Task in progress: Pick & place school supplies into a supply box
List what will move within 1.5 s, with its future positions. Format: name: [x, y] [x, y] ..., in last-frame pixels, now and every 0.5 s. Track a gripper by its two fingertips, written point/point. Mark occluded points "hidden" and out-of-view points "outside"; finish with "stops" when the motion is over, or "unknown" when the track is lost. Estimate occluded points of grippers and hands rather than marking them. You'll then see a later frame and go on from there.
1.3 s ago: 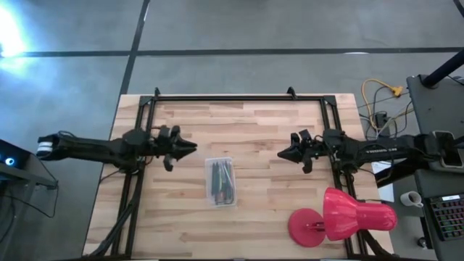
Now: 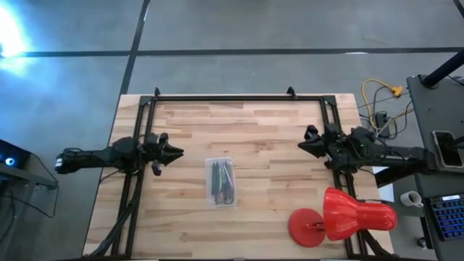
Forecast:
robot's right gripper: [297, 145]/[297, 145] [293, 157]/[293, 157] stops

